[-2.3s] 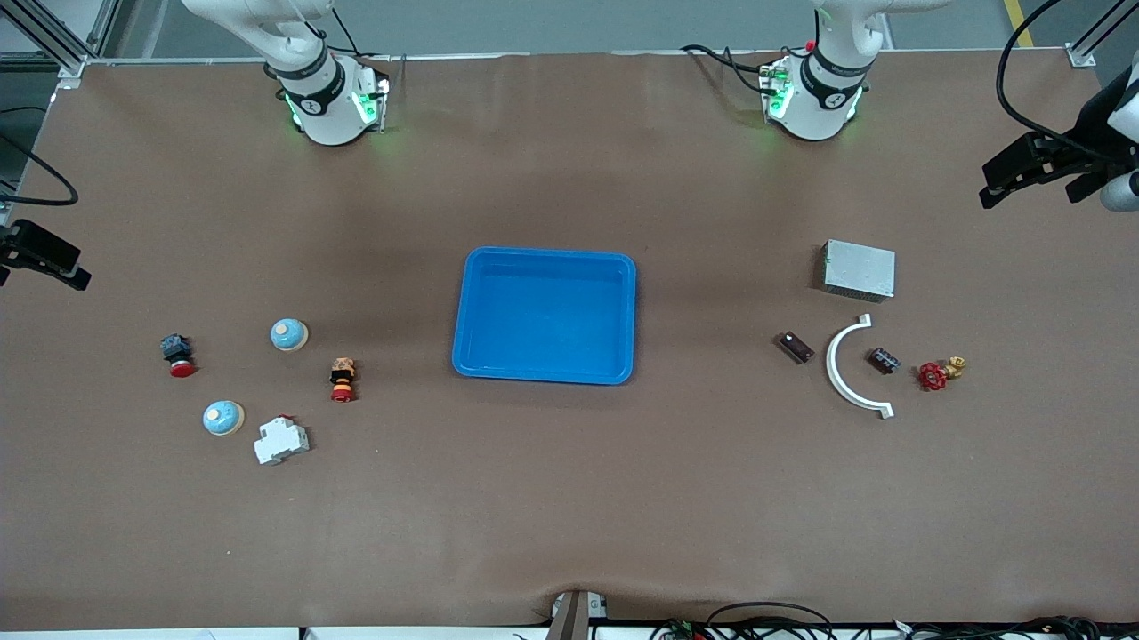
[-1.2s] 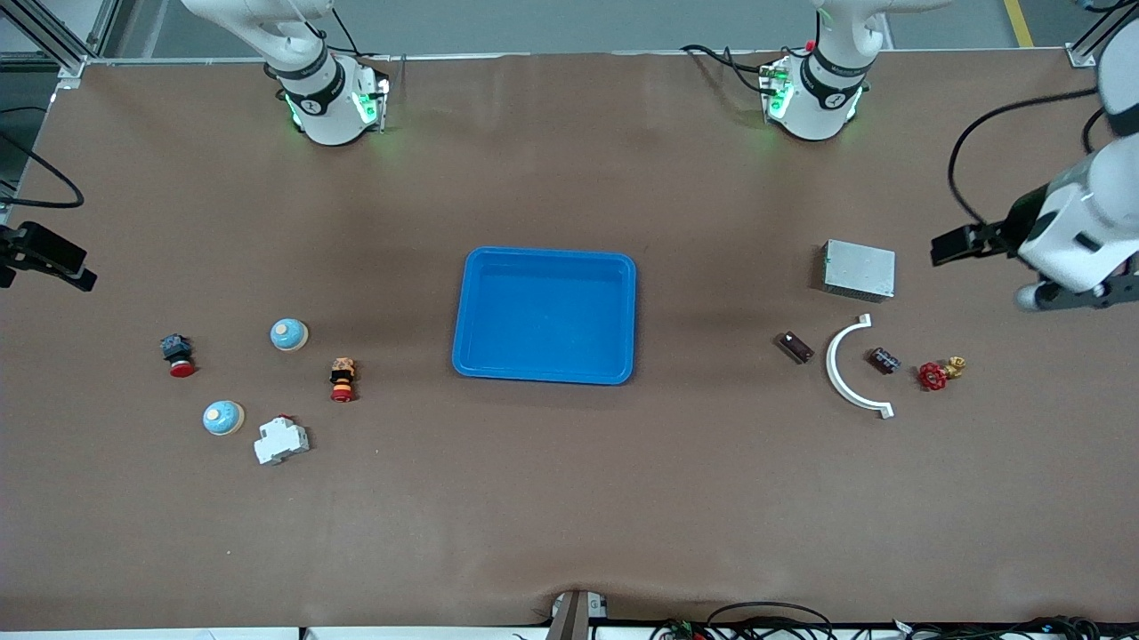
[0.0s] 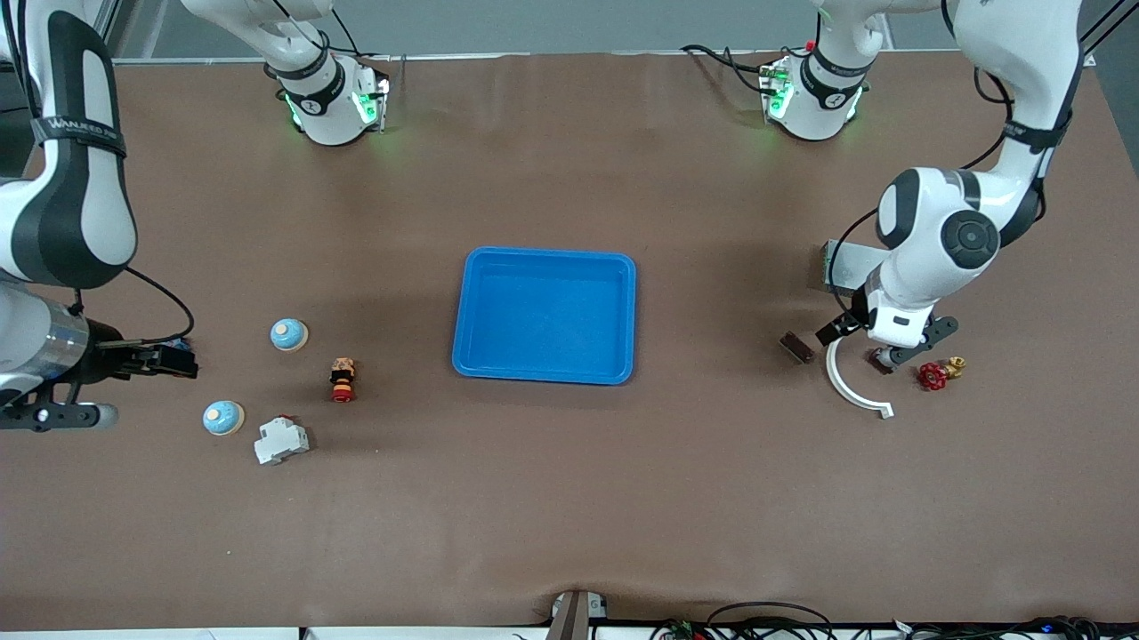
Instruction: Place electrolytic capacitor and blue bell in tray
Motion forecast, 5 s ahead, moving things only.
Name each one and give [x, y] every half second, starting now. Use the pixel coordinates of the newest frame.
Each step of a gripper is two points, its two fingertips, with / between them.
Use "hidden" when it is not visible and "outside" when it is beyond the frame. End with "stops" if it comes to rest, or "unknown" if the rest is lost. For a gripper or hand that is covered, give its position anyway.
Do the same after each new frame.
blue bell: [222, 418] [222, 418] [222, 418] [222, 418] [222, 418] [226, 419] [234, 408] [334, 363] hidden hidden hidden
black electrolytic capacitor: [795, 347] [795, 347] [792, 347] [778, 347] [730, 343] [676, 331] [614, 322] [595, 315] [590, 315] [590, 318] [603, 305]
robot's left gripper: [825, 340]/[862, 317] [790, 360]/[817, 336] [792, 359]/[803, 350] [776, 361]/[787, 352] [731, 360]/[742, 349] [676, 347]/[686, 335] [614, 336]/[624, 324] [593, 321]/[602, 309] [610, 310]/[621, 294] [626, 339]/[651, 300] [749, 369]/[779, 326]
robot's right gripper: [132, 374]/[193, 372] [175, 392]/[233, 384] [155, 436]/[208, 412] [186, 421]/[231, 396] [201, 426]/[245, 401] [208, 427]/[247, 405] [221, 414]/[251, 397] [311, 360]/[347, 354] [449, 324]/[484, 325] [480, 301]/[512, 302] [487, 287]/[518, 288]

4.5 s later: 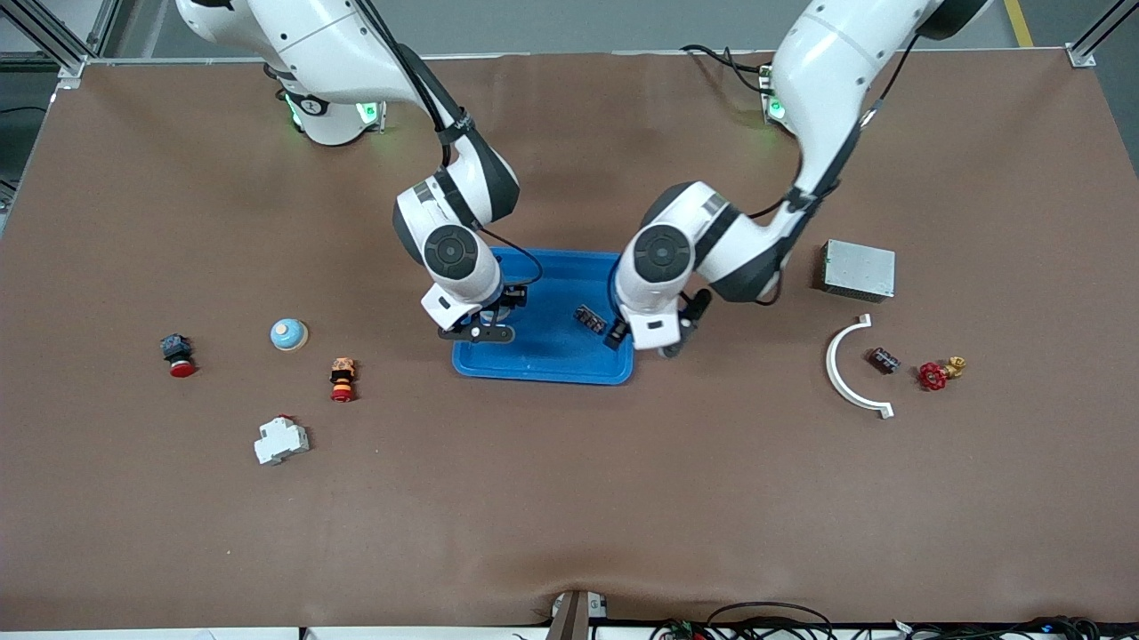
black electrolytic capacitor: [883, 359] [883, 359] hidden hidden [883, 359] [883, 359] [883, 359] [883, 359] [865, 360] [845, 360] [826, 361]
robot's left gripper: [622, 337]/[647, 298] [743, 367]/[773, 325] [835, 370]/[872, 334] [871, 359]/[909, 326] [875, 360]/[913, 330] [885, 369]/[925, 341] [882, 370]/[922, 343] [879, 368]/[914, 343] [885, 362]/[899, 353] [880, 369]/[894, 359] [829, 367]/[843, 356]
robot's right gripper: [480, 302]/[512, 303] [487, 287]/[518, 288] [493, 279]/[524, 280] [485, 268]/[529, 269] [411, 257]/[466, 255] [259, 290]/[314, 270] [214, 336]/[262, 312] [237, 344]/[281, 320] [261, 346]/[302, 323] [270, 345]/[308, 324] [276, 343]/[304, 327]

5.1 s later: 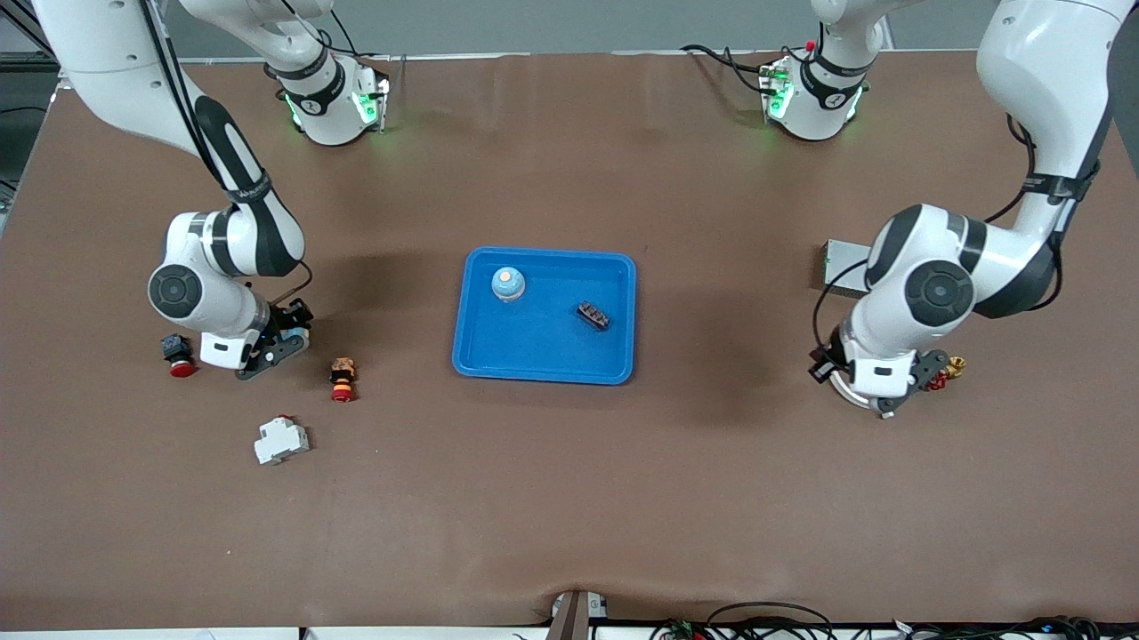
black electrolytic capacitor: [824, 361] [749, 355] [675, 349] hidden hidden [593, 348] stops
robot's left gripper: [821, 367]/[835, 356] [749, 364]/[762, 351] [676, 356]/[688, 343] [623, 347]/[634, 334] [606, 340]/[617, 327] [598, 347]/[608, 334] [596, 352]/[606, 335] [595, 380]/[617, 339] [667, 399]/[697, 355] [771, 389]/[819, 351] [882, 376]/[943, 345]
robot's right gripper: [277, 341]/[305, 325] [306, 327]/[342, 316] [434, 331]/[470, 329] [459, 331]/[492, 329] [478, 328]/[510, 325] [480, 330]/[512, 327] [459, 318]/[507, 314] [381, 248]/[439, 241] [237, 204]/[300, 194] [126, 216]/[191, 208] [54, 205]/[128, 203]

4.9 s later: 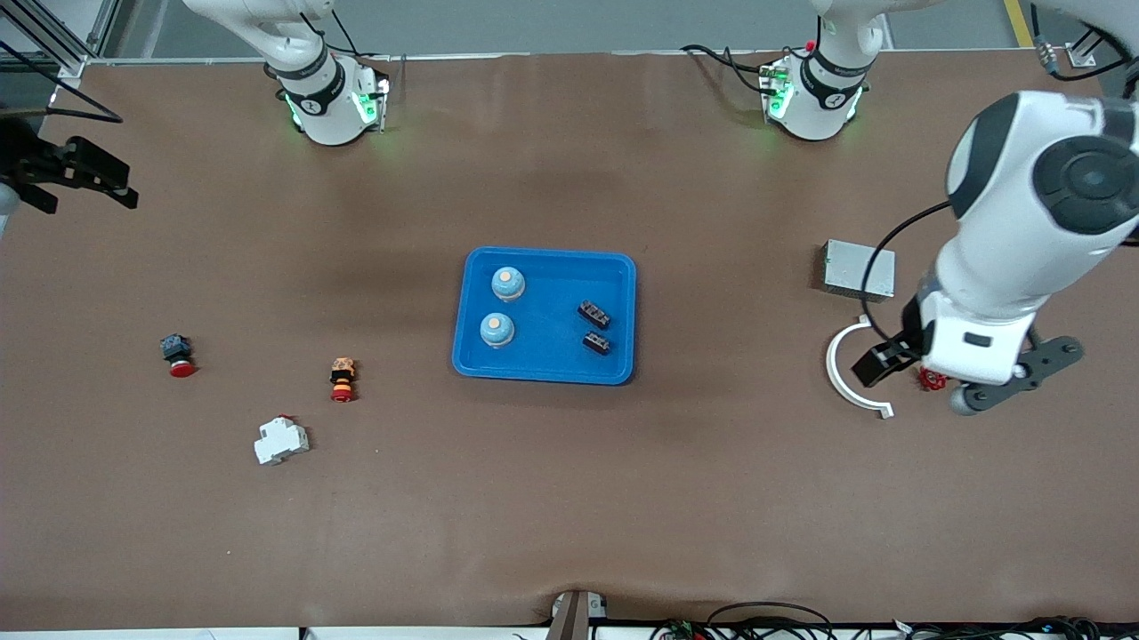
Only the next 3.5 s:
robot's left gripper: [868, 381]/[927, 349] [917, 328]/[987, 300] [961, 277]/[1035, 262] [955, 214]/[1031, 206] [949, 191]/[1026, 187] [944, 186]/[1020, 182] [946, 191]/[1022, 188] [954, 195]/[1032, 192]

